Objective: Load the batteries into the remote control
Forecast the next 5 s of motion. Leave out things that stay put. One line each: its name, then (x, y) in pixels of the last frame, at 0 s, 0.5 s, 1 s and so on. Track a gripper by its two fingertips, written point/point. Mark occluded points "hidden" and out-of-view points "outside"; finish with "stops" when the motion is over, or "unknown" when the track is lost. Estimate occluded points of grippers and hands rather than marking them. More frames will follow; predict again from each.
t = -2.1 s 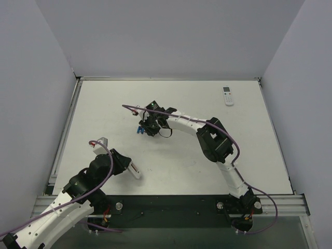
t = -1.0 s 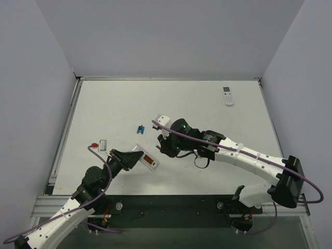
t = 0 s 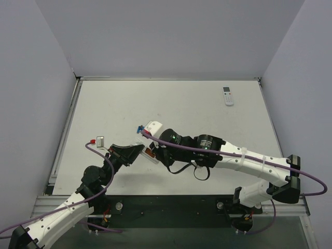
white remote with open battery compartment: (147, 152) (147, 152) hidden hidden hidden hidden hidden (151, 153) (153, 157) (155, 162) (155, 163)
robot's left gripper: (142, 144)/(143, 144) (143, 144)/(143, 144) (142, 144)/(143, 144) (142, 143)/(142, 144) (142, 143)/(142, 144) (142, 144)/(142, 144) (144, 145)/(143, 144) (146, 146)/(145, 145) (150, 150)/(149, 149) (152, 153)/(152, 151) (153, 154)/(153, 153)
robot's right gripper: (157, 158)/(158, 156) (156, 160)/(157, 158) (153, 158)/(154, 156) (152, 157)/(153, 155) (152, 157)/(154, 154) (150, 157)/(153, 153) (148, 157)/(153, 149) (160, 152)/(163, 145) (164, 164)/(164, 158) (164, 167)/(162, 160) (162, 169)/(161, 164)

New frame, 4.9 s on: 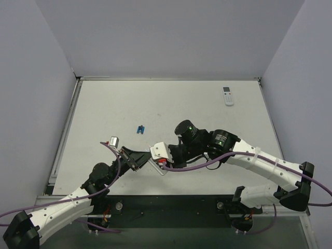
white remote with open battery compartment: (155, 163) (156, 164) (157, 164) (157, 165) (158, 166) (154, 166) (148, 166) (134, 162) (118, 155) (109, 156) (107, 157)
small dark battery: hidden hidden hidden hidden hidden hidden (151, 168) (137, 164) (121, 158) (113, 159) (111, 160)
robot's left gripper: (153, 154)/(153, 153) (153, 154)/(153, 153) (153, 155)/(153, 154) (154, 155)/(154, 154) (154, 156)/(154, 155) (154, 157)/(154, 156) (146, 159)/(147, 157) (130, 155)/(133, 153) (113, 148)/(117, 147) (101, 151)/(104, 150) (100, 152)/(104, 151)
robot's right gripper: (162, 168)/(161, 163) (163, 170)/(161, 165) (162, 171)/(160, 167) (161, 170)/(160, 167) (160, 171)/(159, 168) (158, 171)/(158, 168) (157, 158)/(157, 149) (152, 138)/(159, 128) (141, 137)/(146, 125) (139, 135)/(142, 123) (140, 135)/(143, 123)

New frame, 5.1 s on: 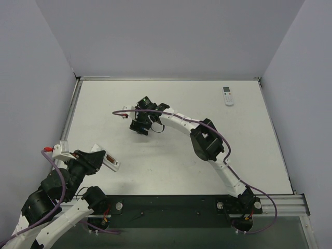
robot's right gripper: (140, 133)/(142, 121) (142, 132)/(143, 121) (140, 133)/(141, 124) (141, 132)/(141, 127) (145, 136)/(145, 132) (143, 131)/(146, 125) (139, 117)/(144, 115) (138, 119)/(142, 118) (139, 124)/(142, 123) (141, 127)/(143, 125) (142, 130)/(144, 128)

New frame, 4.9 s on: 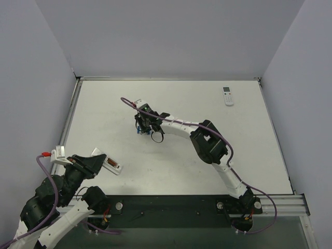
white remote with open battery compartment: (107, 161) (109, 161) (110, 162) (114, 163) (114, 164) (114, 165) (114, 165) (115, 165) (126, 165) (140, 164) (146, 160)
small dark battery: (112, 164) (113, 164) (115, 165) (118, 166) (117, 167) (118, 168) (117, 168) (119, 168) (130, 168) (143, 167) (150, 164)
small dark battery: (141, 132) (141, 137) (146, 148) (150, 150) (154, 152) hidden hidden hidden hidden (163, 149) (157, 151)
robot's left gripper: (102, 155)/(105, 154) (103, 155)/(106, 154) (105, 156)/(108, 155) (109, 157)/(112, 157) (109, 158)/(112, 158) (109, 159)/(113, 158) (109, 159)/(112, 158) (109, 159)/(113, 158) (120, 159)/(124, 159) (138, 158)/(140, 158) (143, 153)/(145, 154)
robot's right gripper: (142, 129)/(144, 127) (140, 134)/(143, 132) (145, 144)/(147, 141) (149, 147)/(152, 144) (152, 153)/(154, 142) (158, 154)/(156, 145) (156, 155)/(154, 149) (154, 155)/(154, 153) (160, 161)/(160, 159) (164, 152)/(165, 150) (156, 155)/(158, 153)

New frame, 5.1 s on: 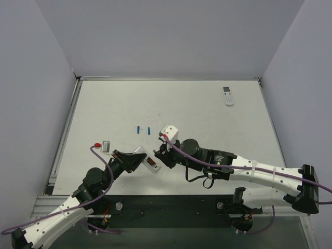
small dark battery: (156, 152) (151, 154) (150, 156) (149, 156) stops
robot's right gripper: (155, 154)/(157, 152) (152, 156)/(153, 154) (150, 157)/(152, 155) (150, 157)/(151, 155) (148, 159)/(150, 157) (148, 159)/(150, 157) (149, 159)/(151, 157) (149, 158)/(150, 156) (148, 157)/(149, 155) stops

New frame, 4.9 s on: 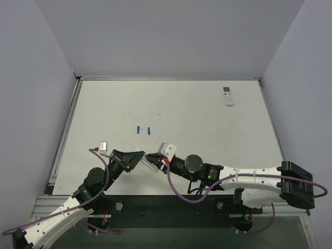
white remote with open battery compartment: (146, 160) (146, 159) (145, 160) (147, 161) (150, 162) (156, 164) (159, 166) stops
small dark battery: (148, 158) (148, 158) (148, 159) (151, 161) (154, 163) (158, 166) (160, 167) hidden hidden hidden hidden
robot's left gripper: (143, 153)/(143, 151) (143, 152)/(143, 151) (143, 153)/(143, 151) (143, 154)/(143, 153) (146, 156)/(147, 155) (157, 156)/(158, 156) (158, 157)/(159, 158) stops
robot's right gripper: (147, 156)/(148, 154) (147, 156)/(148, 154) (147, 158)/(149, 154) (149, 164)/(157, 147) (160, 172)/(162, 150) (167, 173)/(166, 161) (165, 169)/(164, 161) (163, 169)/(161, 163) (161, 169)/(160, 163) stops

